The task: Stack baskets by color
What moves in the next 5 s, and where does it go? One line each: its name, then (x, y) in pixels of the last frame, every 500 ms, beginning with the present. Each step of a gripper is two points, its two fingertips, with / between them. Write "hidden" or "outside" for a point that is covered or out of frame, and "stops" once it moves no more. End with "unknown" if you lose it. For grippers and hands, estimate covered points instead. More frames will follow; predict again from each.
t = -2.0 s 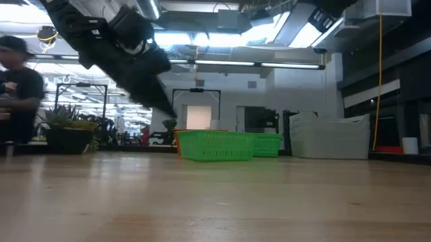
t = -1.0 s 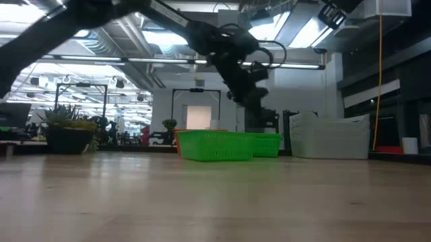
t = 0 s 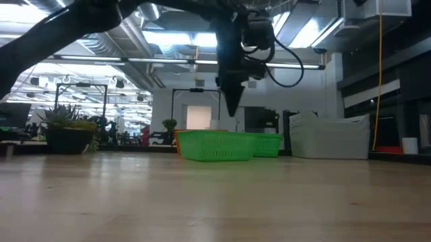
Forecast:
orange plastic basket stack: (201, 143) (201, 143) (201, 143) (190, 142) stops
robot's left gripper: (233, 115)/(233, 115) (228, 115)/(228, 115) (186, 133)/(186, 133) (172, 141)/(172, 141) (200, 119)/(200, 119) (272, 115)/(272, 115) (262, 129)/(262, 129) (259, 131)/(259, 131) (265, 124)/(265, 124) (206, 102)/(206, 102) (168, 53)/(168, 53)
robot's right gripper: outside outside outside outside outside outside outside outside outside (326, 3)/(320, 10) (259, 76)/(256, 79)

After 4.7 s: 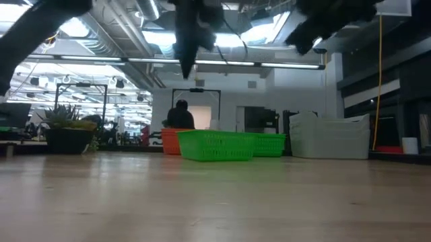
green plastic basket: (217, 145) (217, 145) (217, 145) (217, 145) (217, 145) (217, 145) (217, 145) (222, 139) (244, 108) (257, 116) (256, 127)
robot's left gripper: (187, 80)/(187, 80) (144, 48)/(144, 48) (118, 69)/(118, 69) (119, 59)/(119, 59) (120, 68)/(120, 68) (119, 73)/(119, 73) stops
robot's right gripper: (291, 36)/(287, 41) (241, 87)/(238, 89) (224, 81)/(221, 83) (227, 88)/(224, 89) (227, 111)/(223, 111) (228, 126)/(223, 125) (228, 141)/(224, 139) (236, 146)/(235, 145) (246, 100)/(246, 100) (259, 115)/(259, 115) (261, 128)/(261, 128)

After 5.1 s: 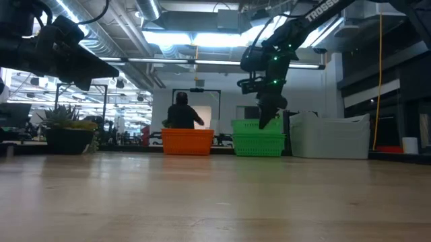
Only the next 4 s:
green plastic basket: (257, 130) (258, 135) (259, 141) stops
robot's right gripper: (261, 128)/(261, 128) (268, 128)/(267, 127) (301, 108)/(300, 108) (339, 78)/(336, 84) (356, 32)/(349, 41) (359, 39)/(350, 46) (359, 48)/(350, 55) stops

